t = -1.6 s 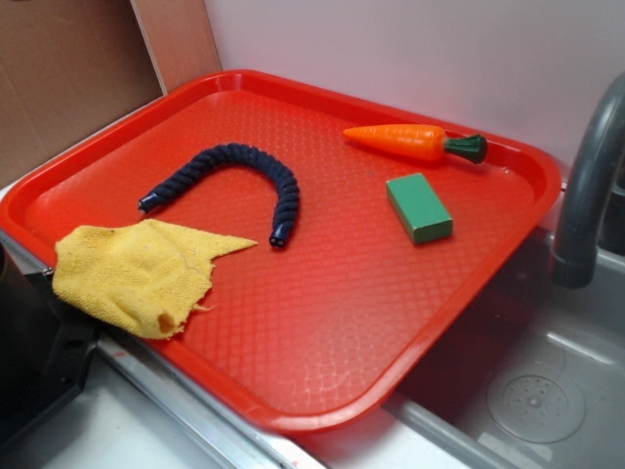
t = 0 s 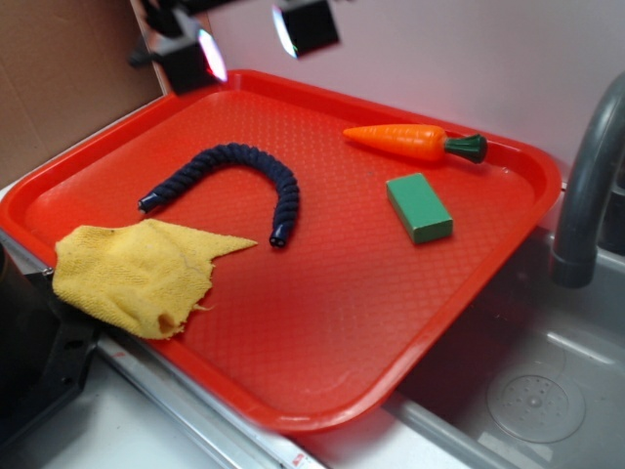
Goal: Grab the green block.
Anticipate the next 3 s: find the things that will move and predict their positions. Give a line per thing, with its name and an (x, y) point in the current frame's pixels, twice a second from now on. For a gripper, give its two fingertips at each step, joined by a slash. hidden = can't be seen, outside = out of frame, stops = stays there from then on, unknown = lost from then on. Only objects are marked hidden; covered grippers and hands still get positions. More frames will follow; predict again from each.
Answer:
green block: (419, 208) (419, 208) (423, 207) (432, 205) (441, 201) (342, 152) (272, 91)
robot's right gripper: (215, 105)/(305, 72) (333, 165)/(414, 131) (380, 213)/(457, 190) (401, 237)/(475, 217) (401, 228)/(457, 217) (320, 159)/(375, 170) (202, 81)/(249, 88)

